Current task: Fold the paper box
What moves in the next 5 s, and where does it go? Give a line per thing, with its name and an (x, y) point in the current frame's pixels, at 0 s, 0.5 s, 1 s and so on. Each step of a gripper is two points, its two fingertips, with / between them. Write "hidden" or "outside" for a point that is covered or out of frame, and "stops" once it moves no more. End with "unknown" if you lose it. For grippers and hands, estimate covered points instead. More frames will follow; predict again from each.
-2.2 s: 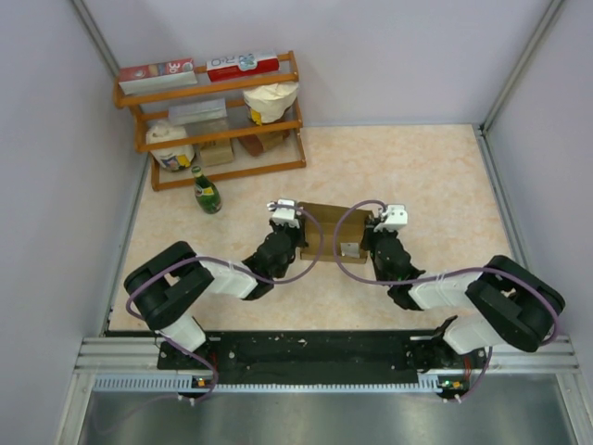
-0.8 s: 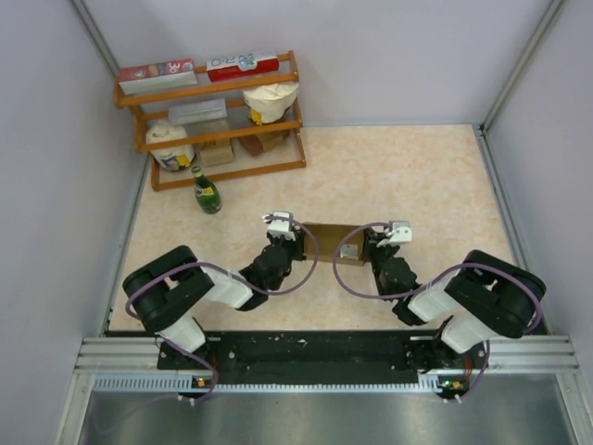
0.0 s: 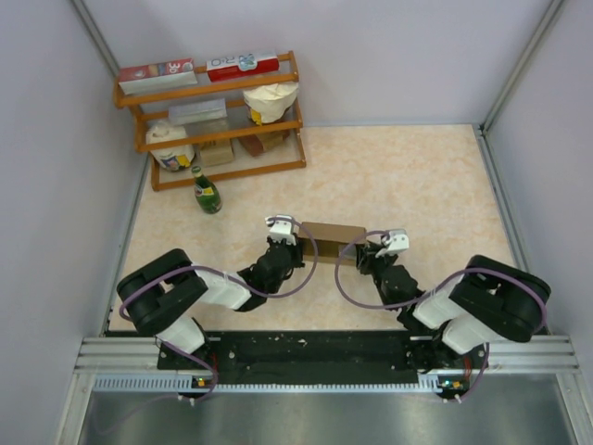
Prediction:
brown cardboard box: (332, 244) (331, 247) (330, 249) (330, 251) (327, 251) (325, 250) (324, 251) (324, 251) (324, 252) (323, 255) (324, 257)
robot's left gripper: (301, 240)/(303, 240) (301, 240)/(302, 240) (300, 241)/(302, 241) (297, 241)/(303, 242) (295, 241)/(308, 243) (289, 244)/(310, 249) (282, 261)/(300, 265) (275, 265)/(282, 266) (270, 238)/(279, 240) (270, 221)/(280, 223) (279, 219)/(287, 221)
robot's right gripper: (358, 241)/(366, 240) (372, 238)/(382, 237) (381, 239)/(392, 238) (354, 232)/(364, 230) (347, 227)/(356, 225) (337, 225)/(347, 223) (331, 224)/(341, 221) (321, 228)/(329, 225) (318, 237)/(327, 234) (321, 252)/(330, 248) (336, 242)/(345, 239)

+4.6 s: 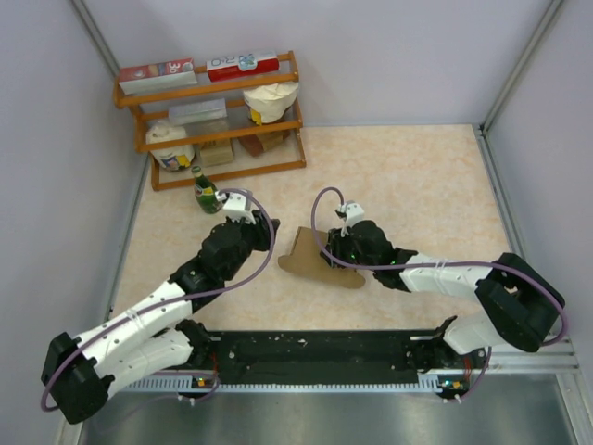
brown cardboard box: (323, 257) (324, 257) (324, 258) (324, 258) (324, 258) (324, 258) (322, 259) (323, 250) (323, 239) stops
robot's left gripper: (270, 220)/(278, 221) (282, 218)/(291, 219) (291, 226)/(301, 229) (283, 219)/(283, 219) (287, 219)/(287, 219) (287, 230)/(287, 230) (290, 246)/(290, 246) (292, 237)/(292, 237) (287, 228)/(289, 228) (259, 229)/(281, 229) (276, 239)/(299, 246)
robot's right gripper: (322, 252)/(330, 249) (346, 234)/(355, 232) (367, 253)/(384, 254) (384, 259)/(385, 259) (382, 261)/(382, 261) (362, 251)/(363, 251) (358, 252)/(358, 252) (358, 241)/(358, 241) (361, 229)/(365, 229) (365, 235)/(375, 235) (350, 248)/(368, 247)

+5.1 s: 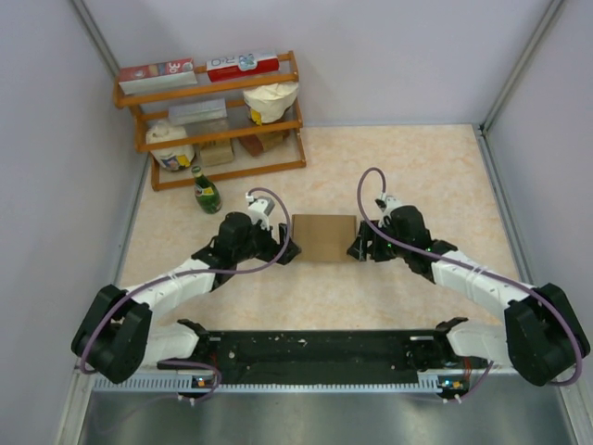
robot's left gripper: (277, 243)/(299, 249) (286, 248)/(306, 255) (290, 251)/(309, 257) (292, 253)/(310, 258) (290, 249)/(311, 255) (288, 242)/(310, 249) (285, 247)/(308, 253) (288, 247)/(310, 254) stops

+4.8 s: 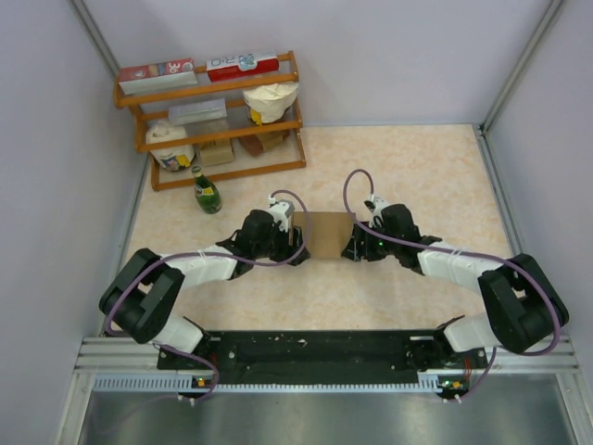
robot's left gripper: (292, 249)/(309, 255) (290, 250)/(307, 255) (289, 250)/(306, 256) (288, 249)/(306, 254) (288, 248)/(306, 253) (288, 246)/(306, 251) (290, 243)/(309, 249) (293, 240)/(312, 245) (294, 238)/(313, 244) (293, 235)/(314, 242) (289, 232)/(314, 240)
robot's right gripper: (343, 253)/(356, 252) (342, 253)/(356, 251) (343, 253)/(356, 252) (345, 250)/(358, 248) (344, 220)/(353, 218) (334, 193)/(336, 192) (330, 200)/(332, 200) (331, 206)/(333, 205) (334, 209)/(335, 208) (337, 213)/(340, 213) (341, 216)/(343, 216)

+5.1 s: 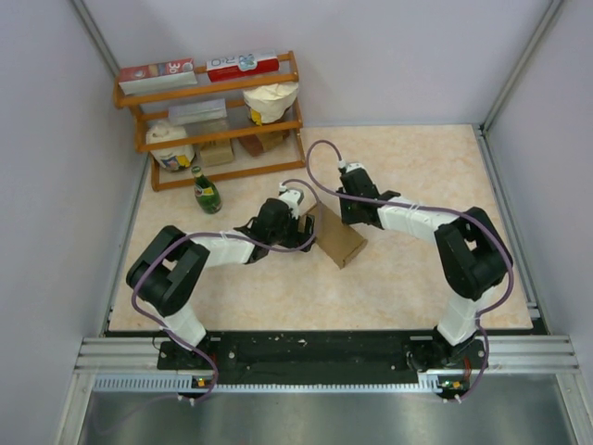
brown cardboard box: (332, 235) (324, 240) stops
robot's left gripper: (287, 231)/(313, 239) (279, 228)/(306, 233) (283, 246)/(283, 246) (295, 264)/(295, 264) (306, 270)/(306, 270) (308, 271)/(308, 271) (290, 246)/(290, 246) (302, 227)/(302, 227) (306, 224)/(306, 224) (307, 224)/(307, 224) (293, 236)/(299, 236)
robot's right gripper: (342, 218)/(345, 218) (345, 250)/(348, 250) (352, 254)/(353, 254) (349, 269)/(349, 269) (340, 272)/(341, 272) (345, 271)/(346, 271) (359, 236)/(359, 236) (355, 219)/(355, 219) (344, 224)/(345, 224) (339, 228)/(340, 228) (352, 234)/(357, 234)

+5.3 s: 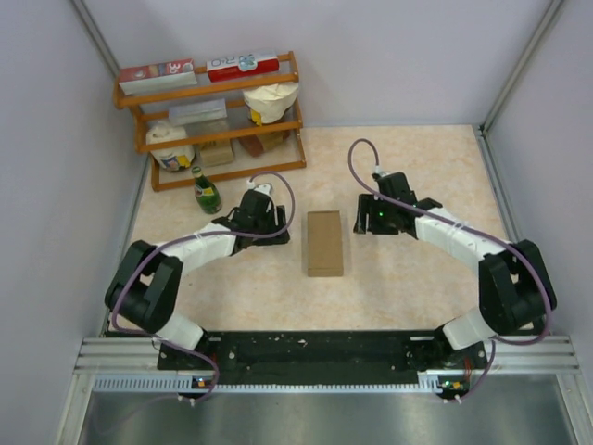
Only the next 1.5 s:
robot's left gripper: (268, 238)/(288, 237) (245, 240)/(267, 238) (238, 235)/(261, 233) (238, 236)/(261, 234)
robot's right gripper: (356, 230)/(375, 230) (371, 245)/(392, 246) (372, 235)/(397, 233) (383, 223)/(411, 222)

